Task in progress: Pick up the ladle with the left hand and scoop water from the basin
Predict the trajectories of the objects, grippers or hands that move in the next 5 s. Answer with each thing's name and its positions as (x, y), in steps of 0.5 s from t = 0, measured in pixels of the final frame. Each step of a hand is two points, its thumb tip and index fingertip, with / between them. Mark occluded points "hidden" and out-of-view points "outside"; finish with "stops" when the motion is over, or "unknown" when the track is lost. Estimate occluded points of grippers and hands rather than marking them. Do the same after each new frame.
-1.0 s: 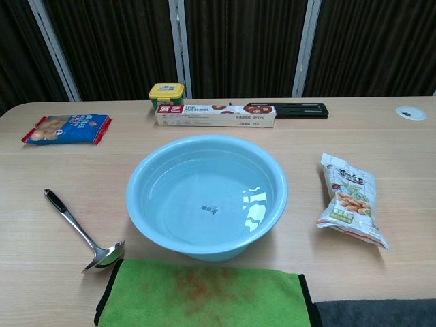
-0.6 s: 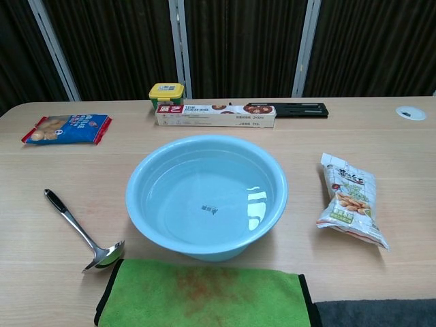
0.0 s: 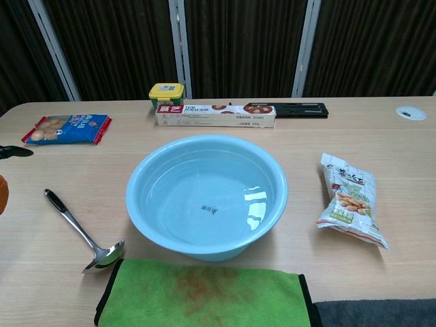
steel ladle with black handle: (87, 237) (87, 237) (87, 237) (87, 237) (90, 234) (91, 225) (63, 216) (59, 245) (100, 207) (151, 180) (179, 188)
left five-fingered robot hand: (0, 228)/(0, 214) (19, 227)/(27, 216) (52, 222)/(63, 210) (73, 227)/(83, 214) (80, 227)/(84, 220) (71, 216)/(74, 211) (43, 212)/(40, 207) (25, 219)/(27, 213) (65, 183)/(66, 175) (123, 163)/(124, 157) (155, 173)/(156, 168)

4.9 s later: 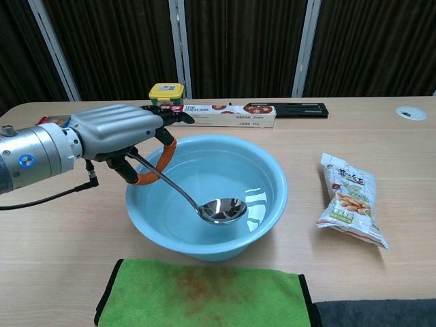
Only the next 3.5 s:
steel ladle with black handle: (182, 190) (170, 182) (155, 163) (144, 140) (146, 142) (150, 159) (167, 182) (178, 177)
left five-fingered robot hand: (157, 175)/(159, 170) (146, 167)/(147, 162) (133, 149)/(134, 143) (123, 124)/(123, 119) (124, 124)/(125, 119) (128, 141)/(129, 135) (146, 166)/(146, 161) (157, 166)/(190, 136)

